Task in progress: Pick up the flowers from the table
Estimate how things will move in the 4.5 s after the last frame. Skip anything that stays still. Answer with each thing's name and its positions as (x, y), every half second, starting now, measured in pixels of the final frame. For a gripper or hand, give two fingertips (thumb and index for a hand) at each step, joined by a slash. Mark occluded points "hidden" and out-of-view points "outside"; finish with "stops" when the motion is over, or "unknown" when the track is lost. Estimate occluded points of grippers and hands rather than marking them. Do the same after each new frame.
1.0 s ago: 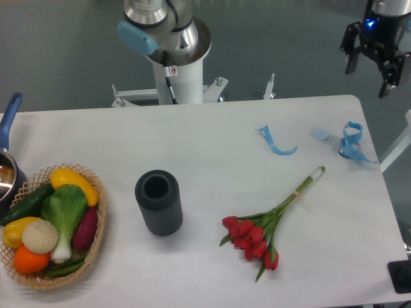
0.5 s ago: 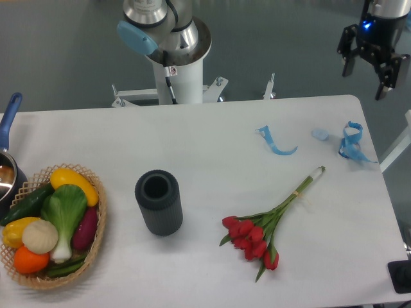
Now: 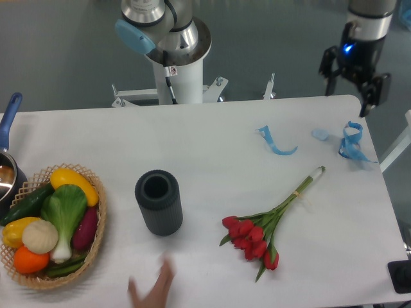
red tulip bouquet: (265, 228) (265, 228) (265, 228) (265, 228) (265, 228) (265, 228) (264, 228) (264, 232) (259, 227) (241, 198)
dark gray ribbed vase: (159, 203) (154, 205) (138, 214) stops
human hand: (131, 280)/(166, 257) (134, 232)/(180, 207) (125, 237)/(164, 215) outside outside outside outside outside outside outside
gripper: (362, 114)/(331, 95) (332, 145)/(302, 124) (315, 185)/(285, 164) (310, 202)/(282, 182) (295, 211)/(268, 191) (290, 214)/(268, 198) (283, 213)/(272, 206) (283, 210)/(279, 207) (278, 204)/(273, 202) (254, 177)/(247, 174)

